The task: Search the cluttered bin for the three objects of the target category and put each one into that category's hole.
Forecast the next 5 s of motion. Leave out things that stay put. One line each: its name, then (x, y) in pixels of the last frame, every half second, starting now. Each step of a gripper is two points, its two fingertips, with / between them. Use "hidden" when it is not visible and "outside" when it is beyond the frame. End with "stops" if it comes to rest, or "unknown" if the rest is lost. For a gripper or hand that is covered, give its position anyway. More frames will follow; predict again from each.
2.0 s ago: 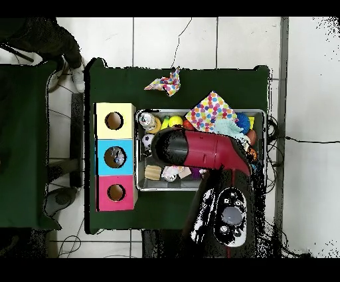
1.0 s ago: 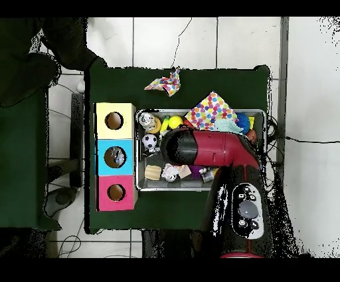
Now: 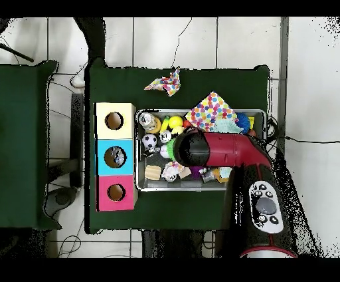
gripper: (203, 133)/(203, 133) (204, 137)/(204, 137) (202, 136)/(202, 136) (200, 135)/(200, 135) (215, 131)/(215, 131) (224, 131)/(224, 131) (214, 127)/(224, 131) (212, 127)/(223, 130) (201, 123)/(211, 126) (195, 121)/(205, 124) (195, 119)/(205, 121)

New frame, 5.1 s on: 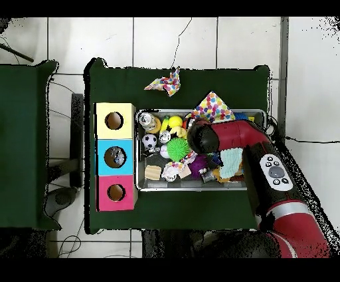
polka-dot paper sheet: (211, 115) (210, 115) (210, 118) (210, 120) (209, 120) (209, 120) (212, 120) (218, 121) (224, 120) (224, 119) (216, 120)
red ball: (189, 126) (189, 126) (189, 126) hidden hidden hidden hidden (193, 126) (194, 124) stops
gripper: (195, 119)/(205, 121) (193, 118)/(203, 119) (194, 118)/(204, 119) (195, 119)/(205, 119) (196, 118)/(206, 118) (203, 118)/(203, 118) (202, 119)/(202, 119) (209, 128)/(210, 128) (213, 130)/(214, 130) (211, 129)/(211, 129) (206, 131)/(206, 131)

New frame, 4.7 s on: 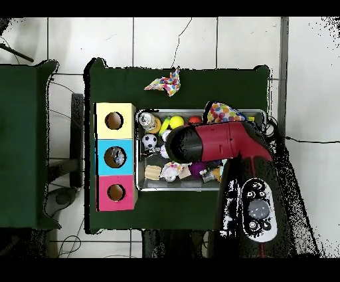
polka-dot paper sheet: (223, 119) (212, 121) (200, 123) (197, 124) (197, 124) (198, 122) (198, 117) stops
gripper: (210, 129)/(210, 129) (201, 133)/(201, 133) (191, 136)/(191, 136) (190, 137)/(190, 137) (189, 139)/(190, 139) (188, 139)/(191, 140) (184, 139)/(195, 141) (185, 137)/(196, 139) (190, 134)/(200, 136) (189, 130)/(199, 132) (195, 131)/(195, 131)

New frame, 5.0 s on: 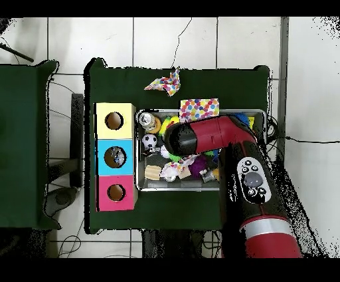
polka-dot paper sheet: (199, 116) (200, 117) (192, 119) (188, 120) (189, 120) (196, 120) (200, 119) (201, 119) (203, 118) (207, 118) (208, 118)
yellow ball: (177, 122) (177, 122) hidden hidden hidden hidden hidden hidden hidden (188, 128) (189, 128)
gripper: (195, 131)/(195, 131) (191, 128)/(191, 128) (178, 126)/(178, 126) (167, 121)/(167, 121) (163, 114)/(163, 114) (172, 115)/(172, 115) (172, 115)/(172, 115) (172, 115)/(172, 115) (174, 115)/(174, 115) (189, 117)/(189, 117) (195, 120)/(195, 120)

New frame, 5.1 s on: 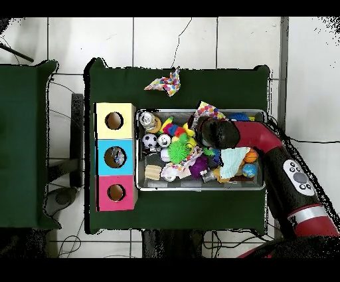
polka-dot paper sheet: (208, 118) (210, 118) (212, 118) (213, 118) (216, 117) (219, 117) (222, 116) (228, 114) (234, 113) stops
light blue cloth: (234, 148) (235, 148) (235, 148) (236, 148) (237, 148) (237, 148) (238, 147) (241, 147) (243, 146) stops
gripper: (195, 119)/(195, 119) (197, 118)/(197, 118) (202, 117)/(202, 117) (202, 117)/(202, 117) (206, 118)/(206, 118) (208, 118)/(208, 118) (212, 116)/(212, 116) (218, 117)/(218, 117) (224, 118)/(224, 118) stops

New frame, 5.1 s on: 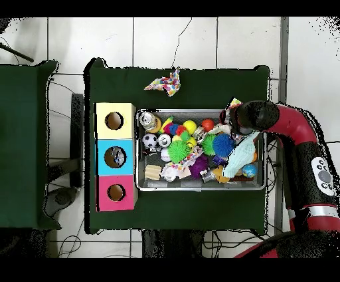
polka-dot paper sheet: (236, 113) (237, 113) (244, 116) (267, 131) (277, 145) hidden hidden hidden hidden hidden hidden
light blue cloth: (244, 146) (244, 147) (248, 150) (252, 159) stops
blue spiky ball: (223, 145) (223, 145) (224, 145) (224, 145) (222, 139) (219, 132) (216, 130) stops
multicolour pompom toy: hidden hidden hidden (256, 134) (245, 122) (237, 118) stops
gripper: (226, 117)/(226, 117) (227, 117)/(227, 117) (232, 123)/(232, 123) (256, 138)/(256, 138) (277, 147)/(277, 147) (271, 139)/(271, 139) (244, 130)/(244, 130) (233, 133)/(244, 130) (237, 140)/(248, 138) (238, 143)/(249, 141) (237, 144)/(248, 143)

